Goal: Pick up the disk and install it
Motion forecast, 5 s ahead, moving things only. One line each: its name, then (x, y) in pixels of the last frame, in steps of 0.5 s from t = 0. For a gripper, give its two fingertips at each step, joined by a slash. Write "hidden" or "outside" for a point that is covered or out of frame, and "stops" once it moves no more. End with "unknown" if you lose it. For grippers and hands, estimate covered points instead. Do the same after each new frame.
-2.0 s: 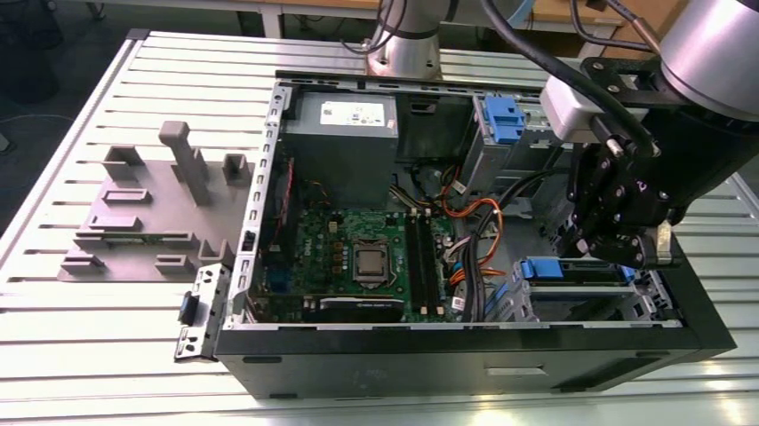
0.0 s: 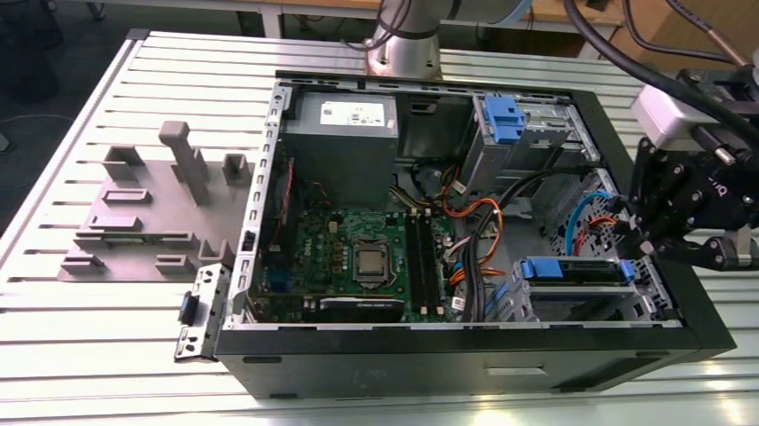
gripper: (629, 252)/(630, 252) (633, 246)/(633, 246) (636, 240)/(636, 241) (636, 231)/(636, 232) (634, 221)/(635, 222) (635, 220)/(636, 222) (632, 215)/(638, 227) (631, 216)/(637, 228) (635, 217)/(641, 229) (630, 217)/(636, 228) (629, 216)/(635, 228)

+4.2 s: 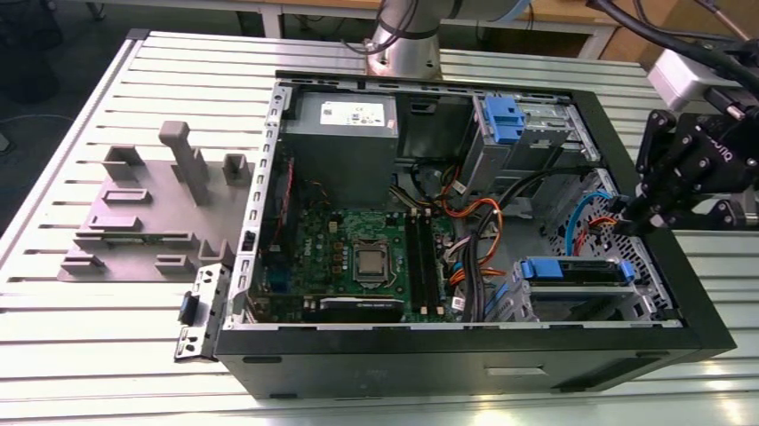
gripper: (634, 217)/(641, 229) (629, 216)/(635, 228) (627, 216)/(633, 227) (627, 217)/(633, 228) (627, 217)/(633, 229) (629, 220)/(631, 226) (628, 219)/(631, 225) (624, 221)/(627, 226) (626, 228)/(629, 233) (626, 232)/(629, 238) (624, 236)/(627, 242)

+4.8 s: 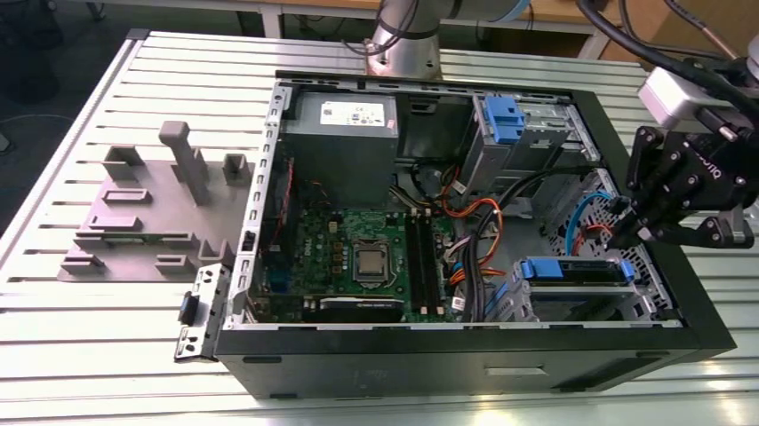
black power connector with orange wires: (614, 235) (611, 241) (608, 245) (603, 246) (599, 248) stops
gripper: (624, 234)/(627, 240) (623, 240)/(626, 246) (620, 245)/(623, 250) (616, 246)/(619, 252) (610, 246)/(612, 252) (606, 248)/(608, 254) stops

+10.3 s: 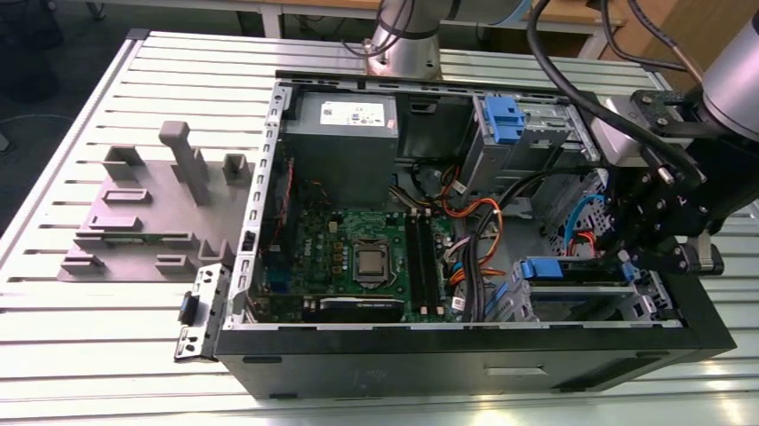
gripper: (606, 248)/(611, 260) (607, 249)/(611, 258) (609, 253)/(609, 254) (609, 253)/(609, 254) (609, 253)/(609, 254) (608, 253)/(608, 254) (601, 253)/(602, 254) (601, 253)/(601, 254) (608, 247)/(608, 247) (618, 237)/(619, 237) (622, 226)/(623, 227)

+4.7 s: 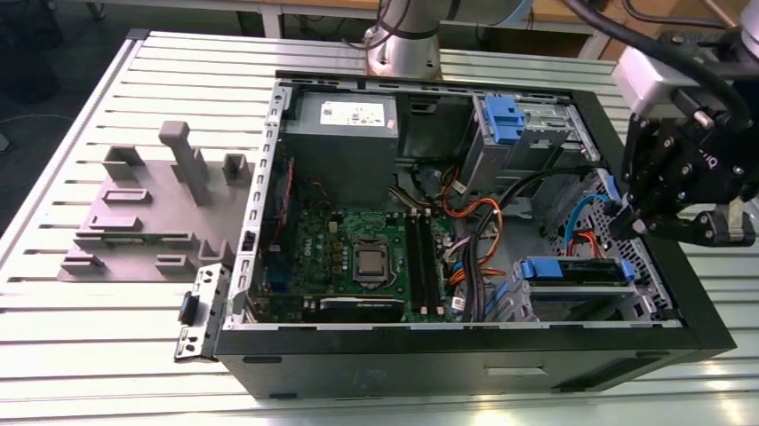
gripper: (622, 232)/(623, 232) (621, 223)/(621, 223) (619, 212)/(620, 212) (617, 205)/(618, 205) (619, 202)/(619, 203) (616, 197)/(619, 203) (613, 191)/(619, 203) stops

